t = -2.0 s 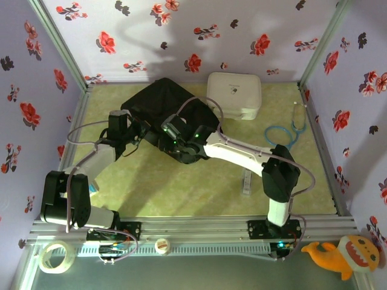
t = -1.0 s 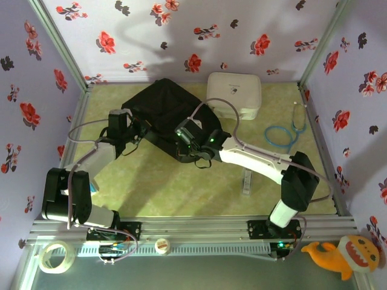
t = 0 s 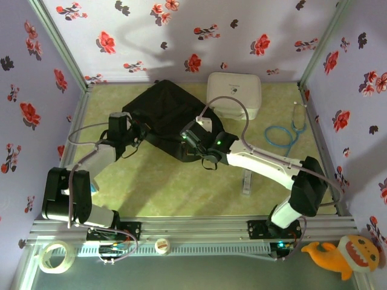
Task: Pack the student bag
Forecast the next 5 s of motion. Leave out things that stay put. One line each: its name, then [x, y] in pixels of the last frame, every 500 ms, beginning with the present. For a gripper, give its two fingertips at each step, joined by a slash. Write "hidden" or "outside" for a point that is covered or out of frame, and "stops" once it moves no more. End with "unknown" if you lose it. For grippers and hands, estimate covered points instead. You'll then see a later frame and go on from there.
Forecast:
black backpack: [174, 120] [166, 120] [166, 120] [166, 120] [164, 120] [164, 120] [165, 121] stops
robot's left gripper: [148, 128]/[148, 128] [140, 129]/[140, 129] stops
robot's right gripper: [196, 143]/[196, 143] [187, 147]/[192, 147] [176, 158]/[186, 155] [173, 156]/[187, 152] [170, 154]/[178, 152] [174, 154]/[179, 152] [180, 156]/[180, 156] [188, 157]/[188, 157] [196, 155]/[196, 155] [189, 161]/[196, 160] [183, 157]/[187, 155]

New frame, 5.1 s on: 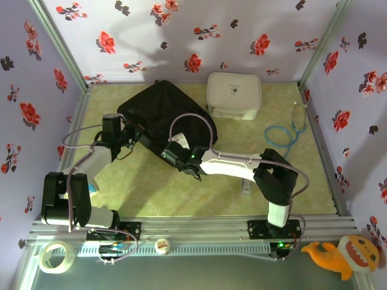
black backpack: [168, 122] [168, 122] [168, 122] [163, 120] [155, 118] [153, 117] stops
robot's left gripper: [142, 129]/[142, 129] [142, 129]/[142, 129] [142, 129]/[142, 129] [127, 136]/[133, 126] [140, 150]/[143, 141] [144, 144]/[144, 144] [145, 145]/[145, 145] [139, 145]/[139, 145] stops
robot's right gripper: [185, 156]/[187, 155] [196, 158]/[196, 158] [204, 154]/[204, 154] [177, 154]/[177, 154] [162, 154]/[162, 154] [164, 153]/[164, 153] [174, 151]/[174, 151] [182, 151]/[184, 150] [163, 153]/[170, 151] [161, 155]/[165, 155] [163, 155]/[163, 155]

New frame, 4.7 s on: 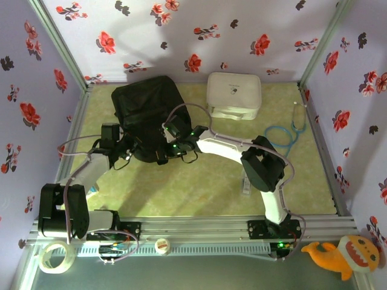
robot's left gripper: [139, 143]/[139, 143] [139, 142]/[139, 142] [139, 143]/[139, 143] [139, 142]/[139, 142] [139, 142]/[139, 142] [140, 142]/[140, 142] [142, 141]/[142, 141] [142, 141]/[142, 141] [137, 137]/[148, 132] [154, 145]/[163, 152] [163, 153]/[168, 160]
robot's right gripper: [160, 157]/[164, 156] [167, 154]/[167, 154] [188, 152]/[188, 152] [167, 153]/[175, 152] [163, 157]/[169, 157] [172, 151]/[172, 151] [175, 147]/[175, 147] [167, 151]/[167, 151] [175, 155]/[175, 155] stops

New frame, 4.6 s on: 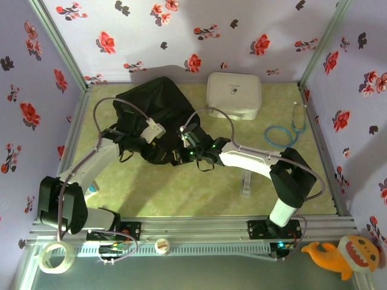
robot's left gripper: [155, 145]/[164, 153] [163, 153]/[167, 157] [167, 151]/[168, 153] [168, 142]/[173, 151] [178, 148]/[180, 151] [177, 147]/[177, 148] [174, 149]/[174, 149] [174, 149]/[175, 150] [170, 153]/[170, 153] [169, 156]/[169, 157] [170, 159]/[170, 160]
robot's right gripper: [177, 155]/[177, 155] [180, 154]/[180, 154] [192, 149]/[192, 149] [190, 147]/[190, 147] [192, 148]/[192, 148] [197, 142]/[197, 142] [192, 144]/[192, 144] [179, 151]/[179, 151] [197, 134]/[205, 136] [189, 128]/[197, 130] [192, 128]/[198, 128]

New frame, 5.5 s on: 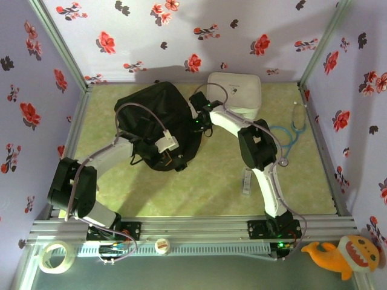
black backpack: [160, 124] [156, 123] [158, 122] [164, 123] [165, 124] [165, 124] [165, 124] [166, 124] [169, 124] stops
robot's left gripper: [170, 160]/[170, 160] [167, 161]/[168, 162] [167, 161]/[167, 161] [168, 158]/[168, 159] [173, 161]/[174, 162] [173, 161]/[174, 162] [174, 161]/[174, 162] [174, 158]/[175, 159] [164, 158]/[167, 162] [175, 151]/[181, 162] [184, 153]/[186, 158]
robot's right gripper: [191, 131]/[195, 130] [187, 123]/[187, 123] [187, 121]/[188, 122] [197, 116]/[201, 122] [191, 134]/[197, 137] [193, 143]/[200, 147] [196, 145]/[196, 145] [190, 130]/[190, 130] [198, 121]/[198, 121] [204, 124]/[204, 124] [210, 129]/[211, 130]

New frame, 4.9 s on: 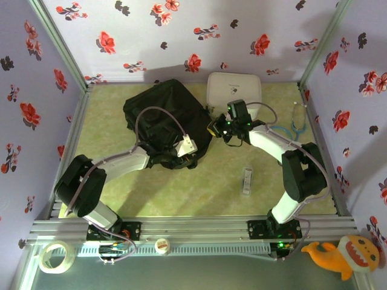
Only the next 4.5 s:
robot's left gripper: [184, 152]/[187, 160] [186, 154]/[187, 155] [187, 154]/[188, 155] [187, 153]/[187, 154] [186, 153]/[187, 154] [186, 154]/[187, 155] [186, 153]/[186, 154] [183, 153]/[183, 154] [180, 151]/[181, 152] [181, 150]/[186, 157]
robot's right gripper: [210, 129]/[210, 129] [218, 133]/[226, 138] [201, 157]/[209, 157] [192, 158]/[199, 156] [193, 157]/[200, 155] [191, 156]/[198, 153] [192, 154]/[194, 153] [203, 149]/[203, 149] [207, 137]/[207, 137] [208, 145]/[208, 145]

